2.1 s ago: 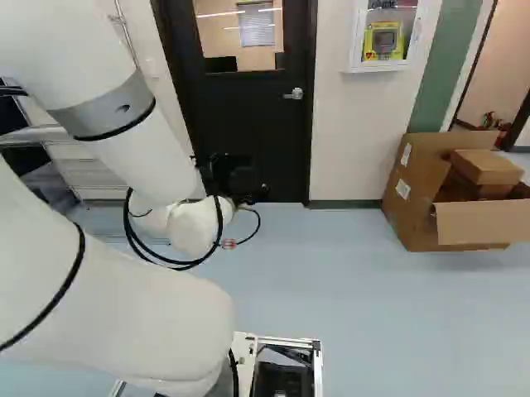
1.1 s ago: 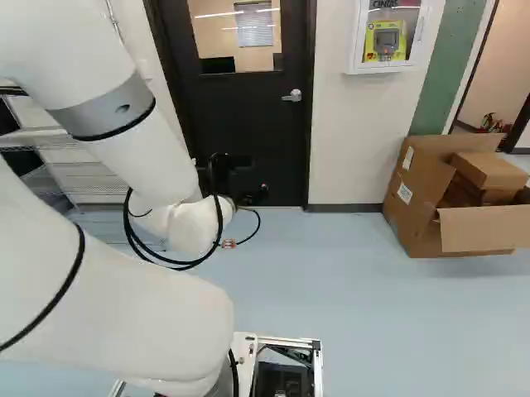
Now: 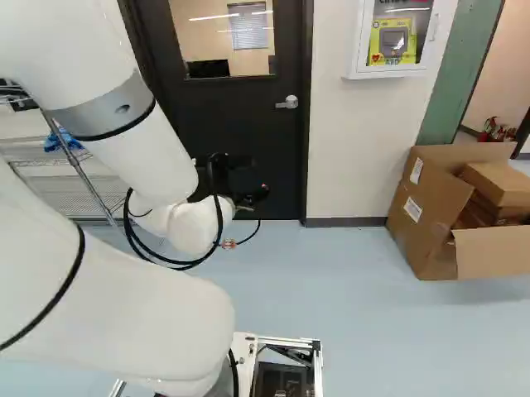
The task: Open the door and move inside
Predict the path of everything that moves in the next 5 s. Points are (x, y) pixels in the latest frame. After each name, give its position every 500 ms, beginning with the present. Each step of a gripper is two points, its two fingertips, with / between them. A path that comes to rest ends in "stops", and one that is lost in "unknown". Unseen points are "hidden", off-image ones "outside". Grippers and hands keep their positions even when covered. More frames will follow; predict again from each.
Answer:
black door with window: (234, 103) (230, 106) (226, 110) (223, 113) (219, 117) (214, 120) (209, 124) stops
black robot gripper: (250, 176)/(255, 176) (250, 176)/(255, 176) (250, 176)/(255, 176) (250, 176)/(255, 176) (250, 176)/(255, 176) (250, 176)/(255, 176) (250, 176)/(255, 176) (250, 172)/(255, 172) (251, 166)/(256, 166) (252, 155)/(257, 155) (252, 144)/(257, 144)

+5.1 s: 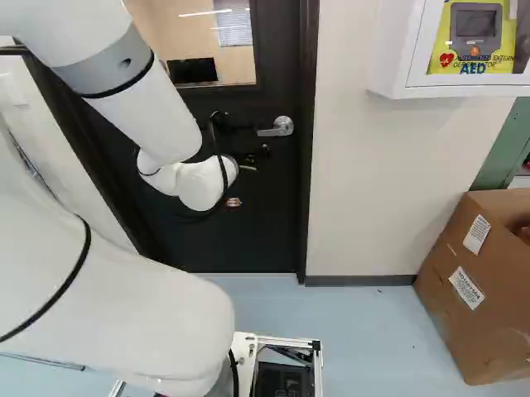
black robot gripper: (253, 141)/(258, 141) (253, 131)/(258, 131) (254, 121)/(259, 121) (256, 114)/(261, 114) (257, 114)/(262, 114) (257, 117)/(262, 117) (259, 127)/(264, 127) (261, 136)/(266, 136) (264, 143)/(268, 143) (264, 146)/(269, 146) (266, 146)/(271, 147)

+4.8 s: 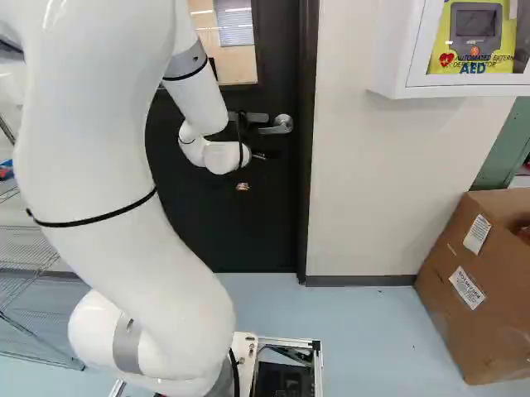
black door with window: (207, 124) (206, 123) (206, 123) (206, 122) (204, 120) (203, 119) (201, 118) stops
black robot gripper: (265, 147)/(270, 147) (268, 145)/(272, 147) (268, 142)/(272, 144) (264, 139)/(268, 141) (254, 136)/(259, 138) (244, 134)/(248, 134) (243, 134)/(248, 134) (242, 133)/(247, 133) (242, 134)/(246, 134) (244, 135)/(248, 135) (246, 138)/(250, 138)

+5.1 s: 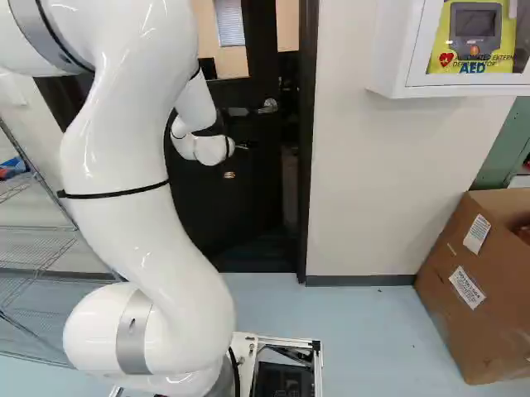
black door with window: (198, 116) (198, 116) (198, 116) (198, 116) (198, 116) (198, 116) (199, 116) (202, 117) (216, 119) (222, 123) (223, 127)
black robot gripper: (247, 138)/(251, 138) (251, 141)/(255, 141) (256, 144)/(261, 144) (261, 147)/(266, 147) (265, 151)/(269, 151) stops

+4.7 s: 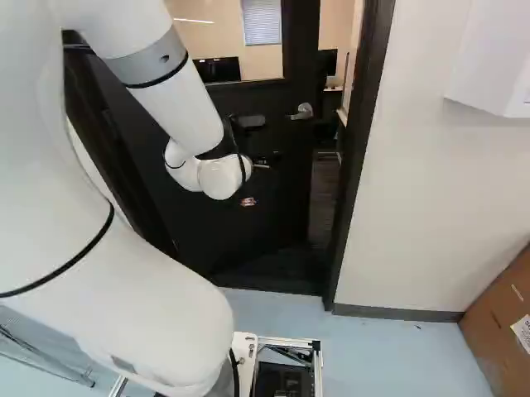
black door with window: (224, 124) (223, 128) (222, 132) (221, 135) (220, 137) (220, 137) (218, 137) (214, 135) (210, 134) (205, 133) (200, 132)
black robot gripper: (267, 154)/(272, 154) (267, 154)/(272, 154) (267, 154)/(272, 154) (267, 154)/(272, 154) (266, 153)/(271, 153) (263, 152)/(268, 152) (259, 150)/(264, 150) (254, 149)/(259, 149) (249, 148)/(254, 148) (243, 147)/(248, 147) (238, 146)/(242, 146)

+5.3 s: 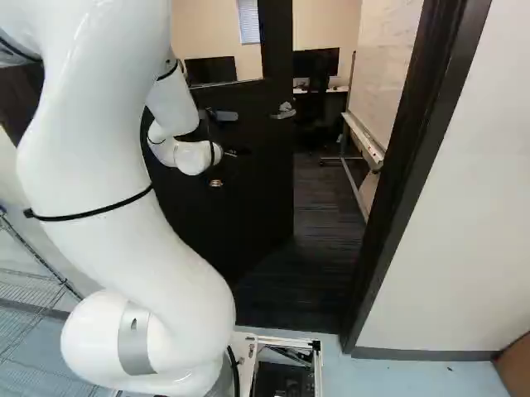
black door with window: (197, 131) (190, 129) (182, 128) (174, 127) (165, 125) (157, 125) (149, 124) (142, 123) stops
black robot gripper: (234, 146)/(238, 146) (227, 144)/(231, 144) (221, 142)/(225, 142) (215, 141)/(219, 141) (208, 139)/(212, 139) (203, 138)/(207, 138) (199, 138)/(203, 138) (196, 137)/(200, 137) (200, 137)/(204, 137) (209, 136)/(213, 136) (214, 136)/(219, 136)

